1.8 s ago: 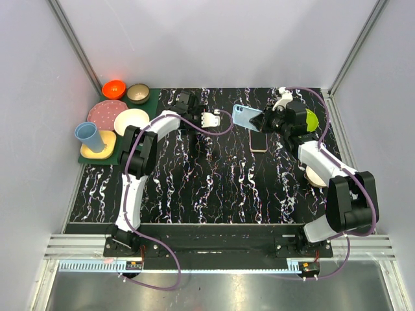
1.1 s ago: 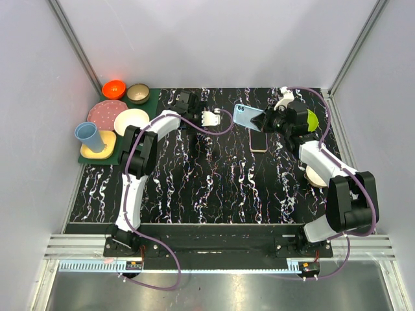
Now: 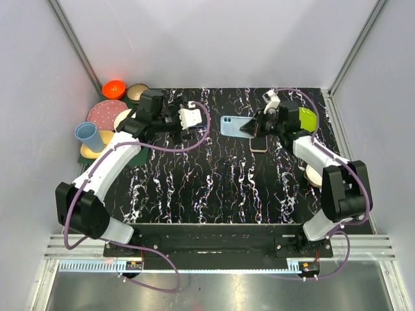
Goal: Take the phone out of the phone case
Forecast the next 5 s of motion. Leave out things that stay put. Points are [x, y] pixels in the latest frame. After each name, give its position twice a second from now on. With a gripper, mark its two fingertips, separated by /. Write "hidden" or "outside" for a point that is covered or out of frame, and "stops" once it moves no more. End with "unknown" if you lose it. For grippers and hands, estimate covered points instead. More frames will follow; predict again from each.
light blue phone case: [238, 127] [212, 153] [208, 161] [208, 160] [209, 159] [210, 158] [204, 157] [193, 148] [194, 153] stops
robot's left gripper: [188, 111]/[193, 135] [196, 131]/[199, 154] [203, 143]/[204, 161] [205, 149]/[206, 161] [207, 157]/[207, 158] [209, 157]/[209, 158] [200, 157]/[201, 158] [191, 151]/[192, 151] [192, 156]/[193, 156] [187, 156]/[192, 154] [185, 158]/[189, 156]
robot's right gripper: [241, 129]/[242, 129] [217, 153]/[218, 152] [213, 160]/[213, 159] [213, 159]/[213, 158] [213, 160]/[215, 158] [217, 156]/[227, 145] [229, 133]/[243, 124] stops

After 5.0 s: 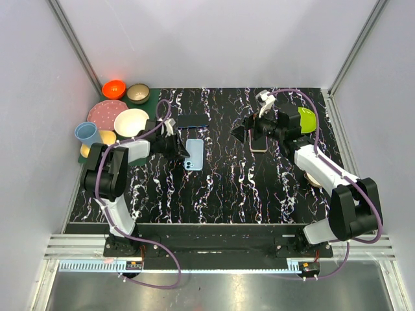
robot's left gripper: [185, 158]/[189, 156] [176, 142]/[191, 139] [176, 136]/[191, 133] [179, 132]/[194, 128] [180, 129]/[195, 126] [180, 128]/[195, 125] [175, 131]/[191, 131] [159, 125]/[177, 129] [153, 131]/[172, 136] [155, 136]/[173, 141] [153, 138]/[171, 142]
robot's right gripper: [230, 132]/[244, 123] [230, 132]/[244, 123] [230, 132]/[244, 123] [230, 132]/[244, 123] [230, 132]/[244, 123] [230, 132]/[244, 123] [241, 121]/[260, 113] [253, 127]/[272, 122] [256, 140]/[273, 139] [250, 144]/[265, 145] [236, 152]/[250, 151]

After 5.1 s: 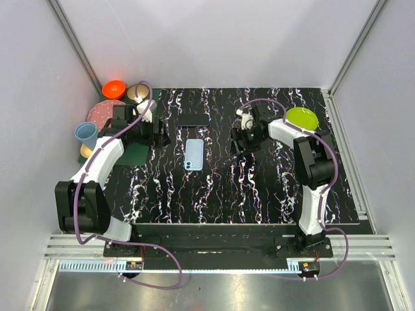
phone in cream case: [252, 139] [250, 139] [250, 139] [250, 139] [250, 139] [250, 141] [250, 145] [248, 150] stops
robot's right gripper: [230, 156]/[244, 154] [234, 146]/[248, 135] [231, 134]/[245, 124] [240, 132]/[254, 125] [237, 130]/[251, 125] [238, 131]/[252, 127] [243, 144]/[258, 140] [246, 151]/[259, 144] [248, 156]/[259, 144] [249, 159]/[256, 144] [249, 160]/[256, 145]

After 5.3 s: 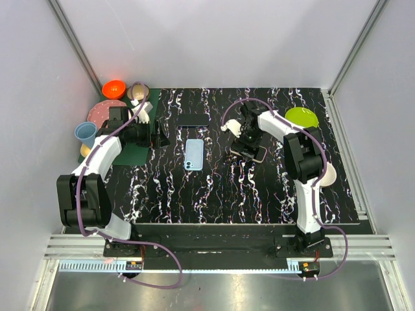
phone in cream case: [248, 151] [248, 151] [248, 151] [248, 151] [245, 150] [236, 143] [216, 142] [204, 141] [198, 141] [195, 141] [194, 141]
robot's left gripper: [155, 143]/[170, 144] [155, 143]/[170, 144] [155, 143]/[170, 144] [154, 143]/[170, 144] [146, 134]/[164, 138] [146, 124]/[163, 133] [166, 129]/[177, 138] [186, 136]/[195, 145] [192, 140]/[201, 149] [195, 141]/[203, 150] [196, 141]/[204, 150]
robot's right gripper: [248, 160]/[254, 145] [247, 160]/[254, 145] [246, 158]/[253, 145] [246, 157]/[253, 145] [243, 157]/[250, 144] [235, 151]/[243, 135] [220, 150]/[226, 131] [214, 155]/[218, 135] [207, 153]/[212, 134] [206, 152]/[211, 134] [204, 151]/[209, 133]

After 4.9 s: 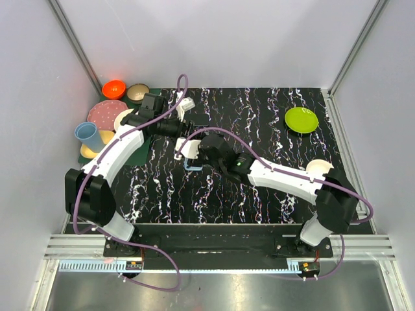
phone in cream case: [194, 141] [194, 141] [194, 141] [194, 141] [194, 141] [194, 141] [197, 140] [201, 132] stops
robot's left gripper: [196, 141]/[204, 150] [197, 141]/[203, 148] [198, 143]/[201, 146] [199, 144]/[200, 145] [199, 144]/[200, 145] [199, 144]/[200, 145] [197, 147]/[198, 148] [197, 140]/[197, 141] [197, 130]/[198, 131] [200, 136]/[200, 137] [199, 136]/[200, 137]
robot's right gripper: [204, 152]/[209, 133] [204, 150]/[209, 132] [204, 150]/[210, 132] [204, 150]/[210, 132] [204, 150]/[210, 132] [204, 150]/[210, 132] [205, 150]/[214, 126] [227, 130]/[244, 109] [228, 129]/[246, 110] [229, 129]/[247, 111] [227, 133]/[240, 117]

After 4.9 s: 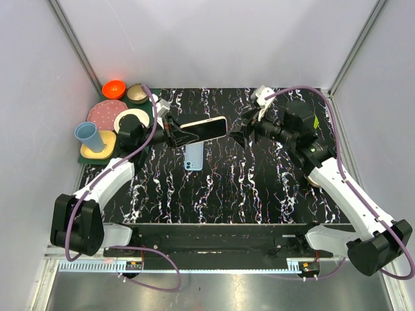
phone in cream case: [204, 130] [205, 134] [207, 137] [207, 138] [207, 139] [207, 140] stops
robot's left gripper: [199, 134]/[199, 136] [201, 139]/[201, 140] [201, 140]/[201, 142] [201, 140]/[201, 142] [201, 142]/[201, 143] [202, 143]/[201, 145] [202, 143]/[201, 145] [202, 144]/[202, 145] [203, 145]/[202, 146] stops
robot's right gripper: [227, 132]/[241, 116] [227, 131]/[237, 118] [230, 133]/[233, 126] [227, 134]/[229, 127] [227, 131]/[229, 125] [226, 131]/[227, 127] [227, 131]/[227, 130] [228, 131]/[228, 130] stops

